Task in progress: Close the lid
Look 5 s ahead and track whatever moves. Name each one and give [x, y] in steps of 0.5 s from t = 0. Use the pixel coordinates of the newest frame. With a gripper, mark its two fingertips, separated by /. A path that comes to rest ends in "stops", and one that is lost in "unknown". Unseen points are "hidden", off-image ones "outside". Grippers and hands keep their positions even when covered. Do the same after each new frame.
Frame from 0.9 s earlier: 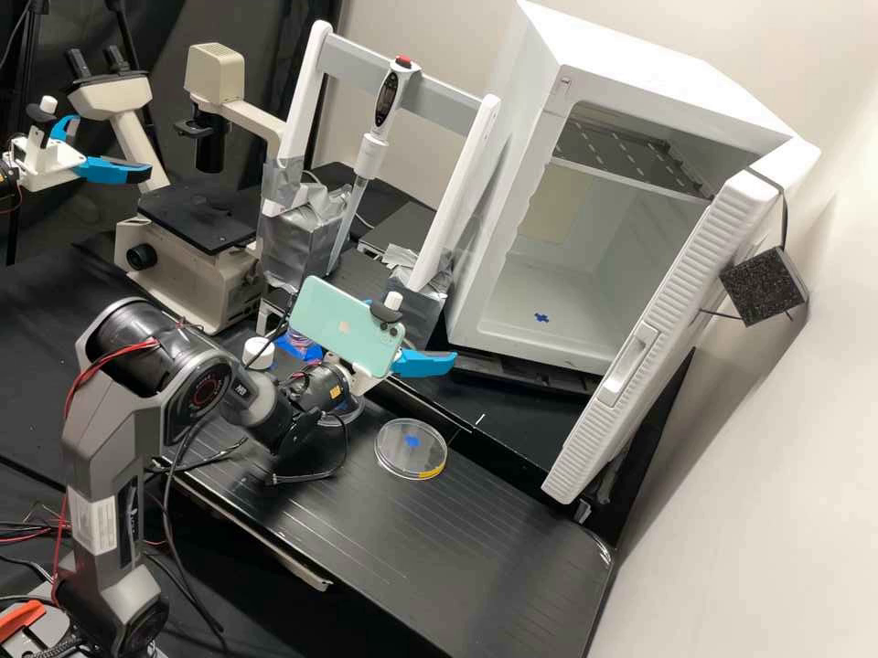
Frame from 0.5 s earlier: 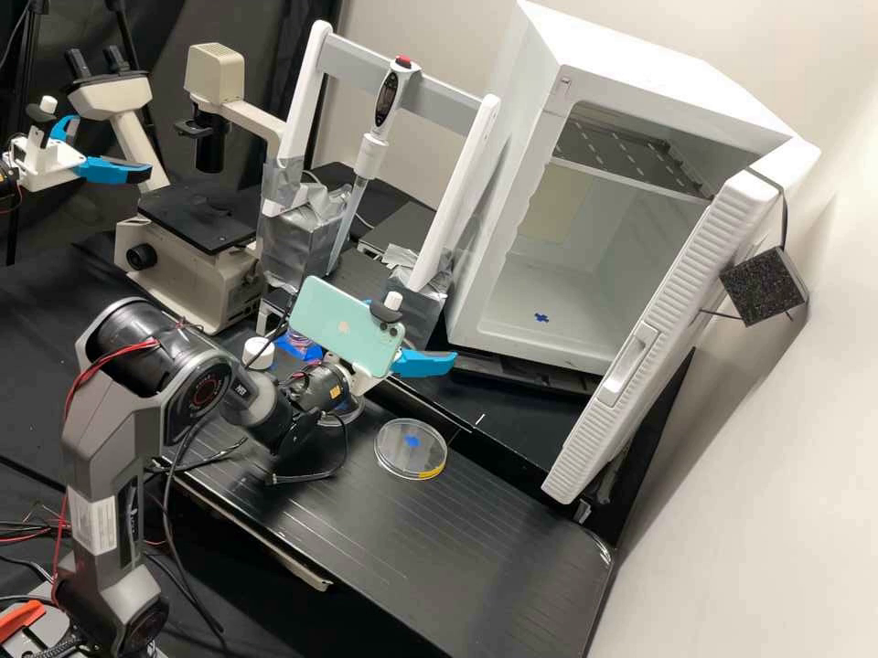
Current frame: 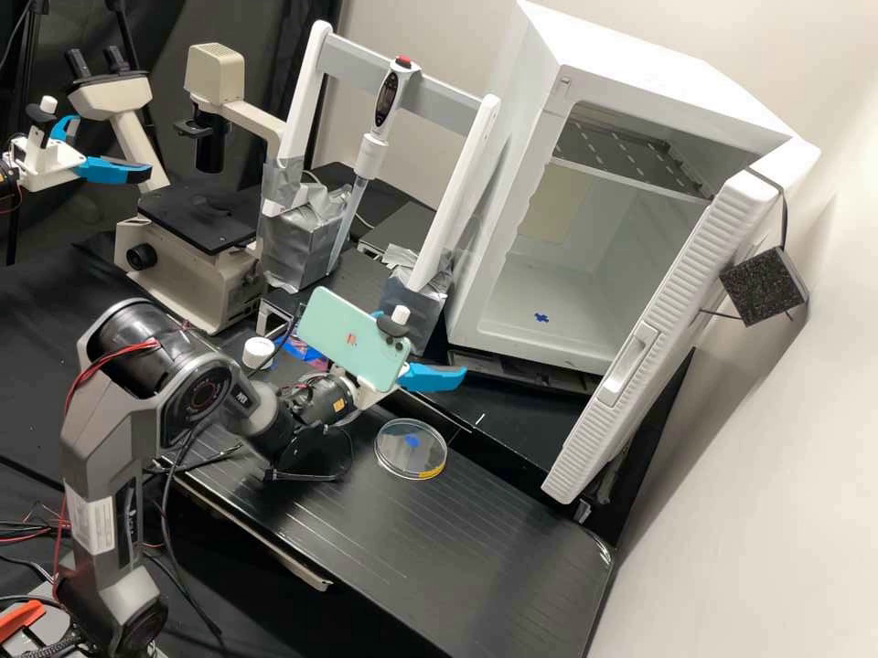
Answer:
robot's right gripper: [456, 384]/[381, 326] [461, 460]/[392, 376] [455, 483]/[387, 395] [446, 490]/[377, 407] [443, 487]/[370, 410] [444, 483]/[367, 410] [442, 485]/[363, 415] [448, 494]/[371, 422] [444, 480]/[394, 430] stops

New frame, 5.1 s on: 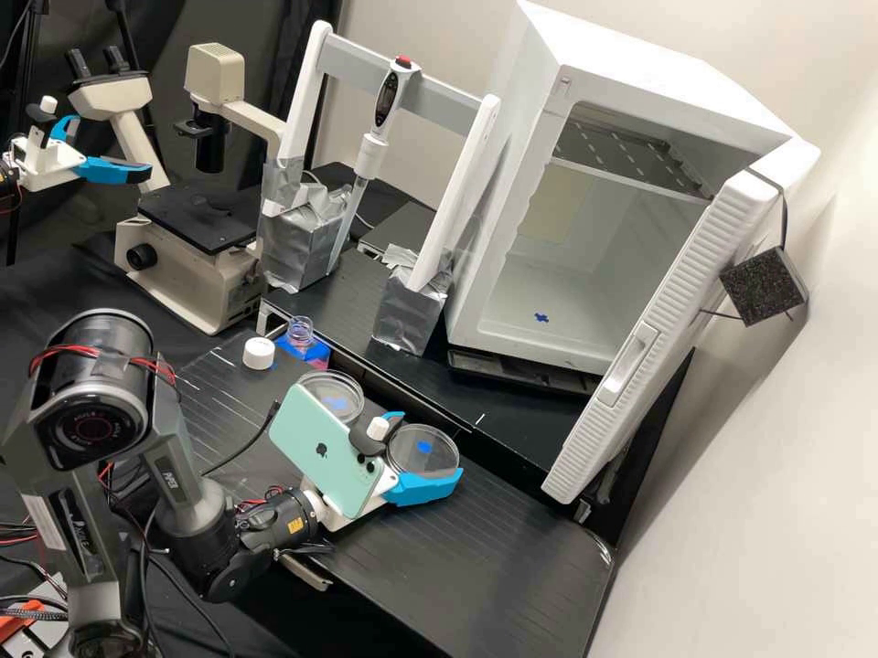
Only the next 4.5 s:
clear petri dish lid: [423, 454] [420, 449] [391, 418] [327, 366] [311, 377] [322, 384] [330, 390] stops
robot's right gripper: [446, 480]/[397, 430] [446, 479]/[397, 427] [421, 440]/[365, 391] [353, 372]/[284, 349] [338, 380]/[269, 358] [357, 389]/[290, 362] [364, 399]/[298, 371] [374, 414]/[275, 373] [370, 407]/[269, 369] [357, 331]/[253, 279]

